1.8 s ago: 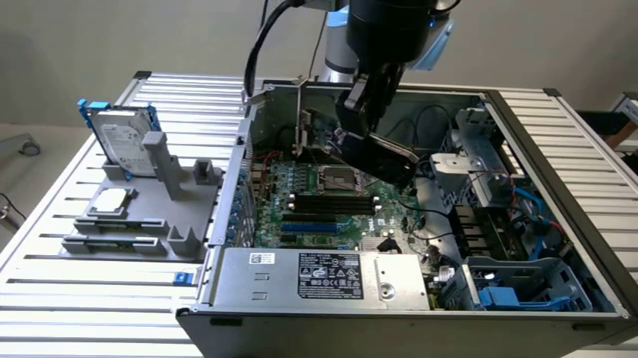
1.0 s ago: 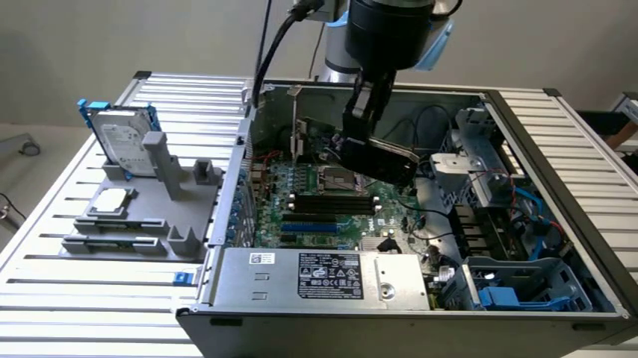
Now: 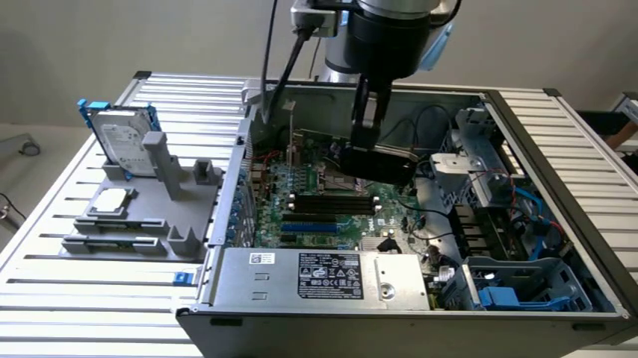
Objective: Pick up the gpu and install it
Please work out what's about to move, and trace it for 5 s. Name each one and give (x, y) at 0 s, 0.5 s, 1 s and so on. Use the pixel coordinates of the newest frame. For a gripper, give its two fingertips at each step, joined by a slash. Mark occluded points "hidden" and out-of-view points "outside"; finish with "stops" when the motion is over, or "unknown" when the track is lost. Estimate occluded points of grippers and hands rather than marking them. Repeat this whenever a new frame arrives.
graphics card with black cooler: (354, 157) (353, 160) (352, 163) (349, 165) (343, 166) (331, 167) (323, 169) (322, 172) (320, 174) stops
gripper: (359, 149)/(357, 158) (358, 153)/(358, 162) (357, 156)/(357, 165) (352, 158)/(353, 167) (346, 158)/(347, 167) (334, 159)/(335, 168) (327, 163)/(327, 172) (326, 167)/(327, 177) (323, 168)/(324, 178) stops

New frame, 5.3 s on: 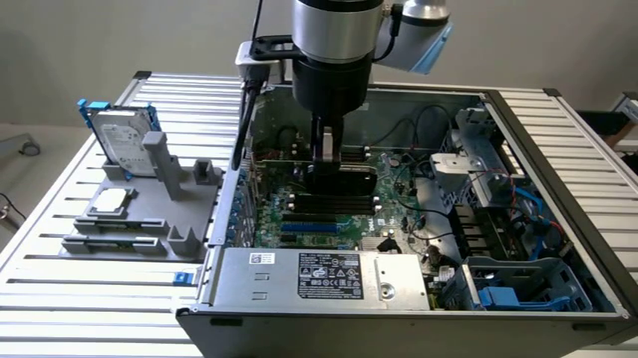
graphics card with black cooler: (318, 177) (317, 179) (316, 182) (315, 186) (314, 190) (313, 193) (312, 195) (310, 197) (308, 200) stops
gripper: (322, 170)/(322, 180) (321, 170)/(322, 180) (321, 174)/(321, 184) (319, 178)/(319, 188) (318, 183)/(318, 193) (318, 185)/(318, 194) (317, 186)/(317, 196) (316, 189)/(316, 199) (315, 193)/(315, 202) stops

